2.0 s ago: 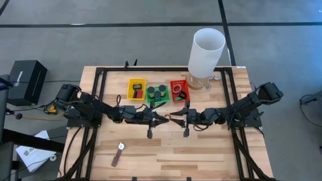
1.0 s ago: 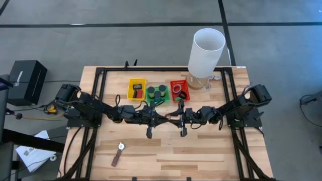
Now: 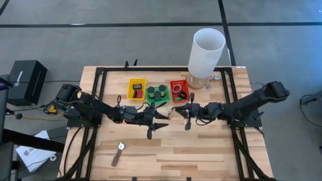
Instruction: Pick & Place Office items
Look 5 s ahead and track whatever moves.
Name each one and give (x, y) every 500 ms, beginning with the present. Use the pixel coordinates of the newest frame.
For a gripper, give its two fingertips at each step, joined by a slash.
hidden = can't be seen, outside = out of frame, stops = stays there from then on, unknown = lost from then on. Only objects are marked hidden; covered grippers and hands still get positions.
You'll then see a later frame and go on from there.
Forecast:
silver ring bracelet: (171, 113) (179, 98) (178, 93) (176, 91) stops
robot's left gripper: (169, 119)/(169, 125) (169, 118)/(169, 124) (169, 118)/(169, 124) (169, 118)/(169, 124) (169, 118)/(169, 124) (169, 120)/(168, 126) (166, 134)/(165, 140) (157, 135)/(157, 140) (125, 148)/(129, 155) (108, 160)/(115, 163) (110, 159)/(116, 161)
robot's right gripper: (172, 109)/(172, 108) (185, 95)/(185, 95) (183, 88)/(183, 88) (180, 90)/(181, 88) (179, 92)/(181, 88) (186, 121)/(186, 117) (199, 141)/(197, 136) (200, 144)/(198, 139) stops

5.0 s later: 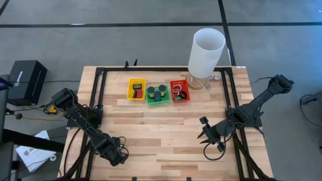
wristwatch with brown strap: hidden (118, 154) hidden hidden hidden (156, 116) (156, 117) (155, 118) (155, 116) stops
robot's left gripper: (110, 159)/(116, 161) (113, 157)/(117, 159) (119, 157)/(120, 158) (145, 135)/(145, 135) (154, 112)/(154, 113) (156, 108)/(157, 109) stops
robot's right gripper: (200, 143)/(198, 139) (200, 143)/(198, 139) (200, 143)/(198, 139) (195, 140)/(192, 135) (179, 124)/(179, 119) (164, 116)/(164, 112) (157, 114)/(157, 111) (158, 120)/(159, 116) (158, 116)/(160, 112) (157, 113)/(159, 109) (156, 108)/(157, 104)

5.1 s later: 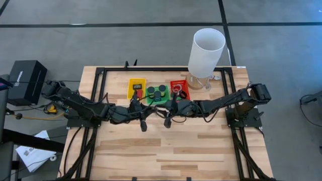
wristwatch with brown strap: (155, 113) (156, 113) (157, 112) (160, 111) (172, 107) hidden hidden hidden (178, 87) stops
robot's left gripper: (156, 108)/(156, 108) (156, 105)/(156, 106) (156, 105)/(156, 106) (153, 101)/(155, 106) (153, 100)/(155, 103) (153, 101)/(156, 105) (154, 101)/(156, 105) (154, 101)/(156, 105) (154, 101)/(156, 105) (153, 109)/(153, 110) (136, 109)/(136, 109)
robot's right gripper: (155, 108)/(156, 106) (155, 109)/(155, 108) (156, 110)/(156, 110) (160, 115)/(160, 115) (174, 102)/(174, 102) (179, 84)/(179, 84) (179, 83)/(180, 83) (177, 87)/(179, 84) (174, 94)/(176, 91) (185, 120)/(184, 116) (199, 120)/(198, 117)

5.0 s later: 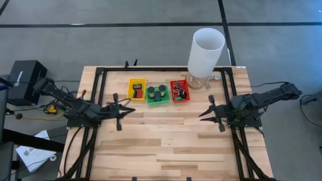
robot's left gripper: (136, 109)/(136, 109) (129, 103)/(129, 103) (128, 104)/(128, 104) (129, 105)/(129, 105) (130, 106)/(130, 106) (130, 106)/(130, 106) (126, 102)/(126, 102) (125, 103)/(125, 103) (128, 107)/(128, 107) stops
robot's right gripper: (199, 120)/(198, 117) (201, 112)/(200, 110) (204, 112)/(204, 110) stops

